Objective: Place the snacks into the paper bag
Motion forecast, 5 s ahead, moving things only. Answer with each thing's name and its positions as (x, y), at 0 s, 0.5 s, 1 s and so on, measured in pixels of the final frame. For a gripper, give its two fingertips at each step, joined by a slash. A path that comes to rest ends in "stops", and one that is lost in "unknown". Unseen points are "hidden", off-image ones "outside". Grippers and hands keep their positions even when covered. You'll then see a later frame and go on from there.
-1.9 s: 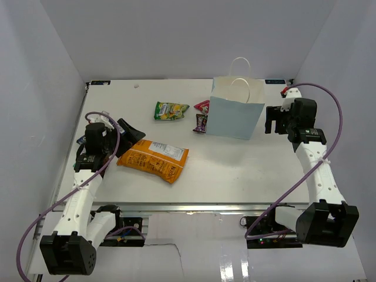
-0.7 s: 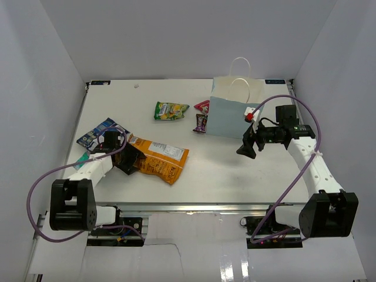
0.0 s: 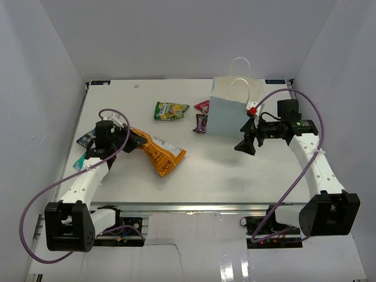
orange chip bag: (157, 151) (181, 148) (186, 147) (185, 144) (201, 109) (236, 49) (246, 60) (240, 89) (237, 107) stops
robot's left gripper: (146, 140)/(146, 140) (178, 137)/(178, 137) (178, 144)/(178, 144) (178, 146)/(178, 146) (173, 121)/(180, 133) (171, 118)/(180, 127) (168, 122)/(178, 127) (168, 126)/(180, 124) (166, 123)/(174, 110) (169, 118)/(174, 107) (169, 115)/(169, 114)
robot's right gripper: (234, 148)/(239, 131) (198, 131)/(206, 122) (183, 131)/(189, 126) (178, 135)/(178, 134) (195, 102)/(195, 101) (242, 28)/(243, 26) (249, 39)/(251, 38) (236, 71)/(248, 61) (255, 74)/(271, 61) (252, 103)/(266, 91) (249, 101)/(259, 84)

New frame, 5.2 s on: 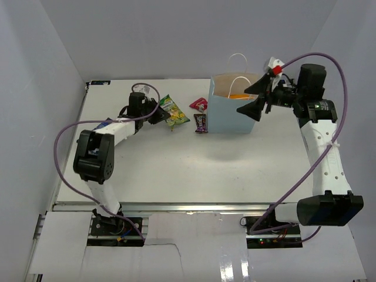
green Fox's candy bag: (173, 112) (181, 129) (180, 133) (197, 115) (253, 41) (248, 73) hidden hidden hidden hidden hidden
dark blue snack bag: (103, 135) (103, 135) (103, 135) (103, 135) (103, 135) (103, 135) (103, 135) (103, 135) (103, 134) (105, 127) (120, 123)
robot's left gripper: (169, 116)/(170, 115) (177, 132)/(177, 132) (177, 139)/(177, 140) (168, 128)/(177, 137) (161, 124)/(174, 128) (152, 129)/(167, 126) (111, 131)/(119, 114) (106, 143)/(108, 126) (106, 147)/(106, 133) (104, 137)/(104, 137) (117, 123)/(117, 123)
robot's right gripper: (236, 109)/(243, 91) (193, 126)/(200, 114) (179, 134)/(182, 129) (194, 119)/(194, 117) (253, 38)/(256, 35) (246, 74)/(250, 69) (249, 73)/(262, 58) (249, 98)/(260, 82) (247, 102)/(256, 86) (246, 108)/(253, 88) (240, 108)/(243, 85)

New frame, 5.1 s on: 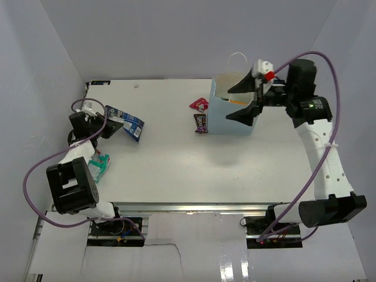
dark blue snack bag: (123, 122) (151, 138) (163, 146) (163, 149) (167, 135) (175, 105) (220, 40) (234, 69) (235, 82) stops
robot's left gripper: (122, 124)/(122, 124) (148, 142)/(148, 142) (159, 153)/(159, 153) (159, 157)/(159, 157) (160, 155)/(160, 155) (155, 142)/(162, 148) (151, 133)/(161, 139) (147, 135)/(159, 134) (170, 120)/(182, 113) (192, 116)/(204, 112) (199, 124)/(201, 123)
robot's right gripper: (225, 115)/(227, 91) (176, 144)/(183, 127) (163, 134)/(173, 123) (162, 143)/(164, 134) (162, 133)/(162, 133) (177, 97)/(178, 97) (237, 24)/(238, 24) (239, 65)/(243, 65) (266, 67)/(285, 61) (262, 101)/(277, 94) (260, 103)/(274, 96)

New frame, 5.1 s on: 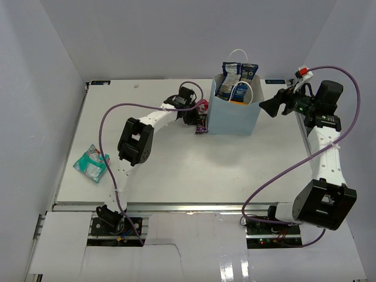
purple-brown candy packet: (201, 124) (190, 134) (202, 137) (204, 146) (204, 144) (220, 117) (254, 66) (249, 88) hidden hidden hidden
small red snack packet: (201, 106) (199, 110) (199, 110) (199, 110) (199, 110) (199, 110) (199, 110) (199, 110) (198, 111) (197, 112) (190, 119)
robot's left gripper: (199, 124)/(201, 124) (190, 133)/(192, 133) (204, 134)/(206, 134) (206, 140)/(207, 141) (207, 139)/(209, 140) (205, 118)/(210, 127) (177, 103)/(189, 104) (179, 108)/(192, 104) (195, 104)/(208, 103) (193, 109)/(200, 110) (190, 118)/(190, 118)
robot's right gripper: (260, 103)/(274, 96) (245, 112)/(252, 100) (209, 146)/(216, 136) (203, 132)/(212, 130) (205, 130)/(206, 130) (214, 90)/(216, 89) (256, 54)/(259, 53) (250, 78)/(267, 71) (258, 83)/(275, 78) (257, 85)/(273, 80) (254, 88)/(268, 80)

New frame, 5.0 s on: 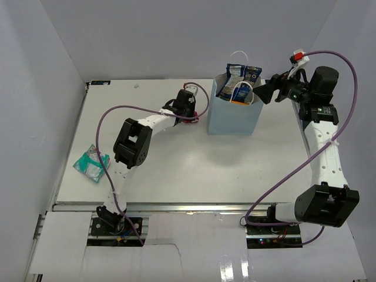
small red snack packet: (190, 117) (190, 136) (190, 155) (190, 158) (191, 161) (222, 95) (247, 60) (244, 97) stops
robot's left gripper: (191, 117)/(192, 117) (182, 133)/(182, 133) (190, 153)/(190, 153) (190, 156)/(190, 156) (190, 154)/(191, 156) (162, 125)/(173, 128) (144, 140)/(160, 138) (138, 148)/(154, 144) stops
robot's right gripper: (254, 89)/(268, 82) (249, 94)/(261, 75) (213, 153)/(206, 131) (199, 166)/(189, 147) (194, 160)/(193, 159) (218, 107)/(219, 106) (249, 58)/(251, 57) (244, 85)/(254, 75) (250, 70)/(262, 59) (251, 77)/(253, 75) (249, 76)/(249, 76)

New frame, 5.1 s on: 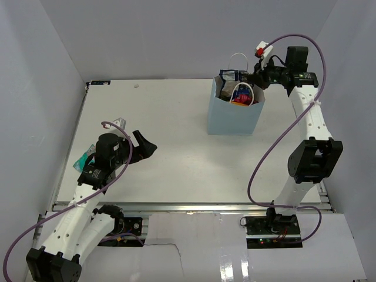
teal snack packet: (92, 163) (92, 163) (92, 163) (92, 163) (92, 163) (93, 163) (114, 150) (152, 147) (175, 151) (178, 150) (178, 145)
robot's left gripper: (140, 151)/(156, 146) (140, 151)/(155, 145) (135, 149)/(148, 138) (120, 152)/(132, 136) (94, 170)/(108, 156) (96, 166)/(108, 159) (113, 156)/(116, 154) (161, 149)/(163, 148) (176, 158)/(177, 157) (175, 150)/(178, 150) (147, 113)/(162, 120)
robot's right gripper: (247, 79)/(247, 79) (243, 91)/(243, 91) (244, 86)/(251, 79) (247, 72)/(259, 61) (212, 124)/(216, 108) (211, 126)/(215, 110) (211, 129)/(213, 112) (198, 155)/(189, 132) (188, 155)/(174, 142) (188, 151)/(184, 148) (203, 93)/(203, 88)

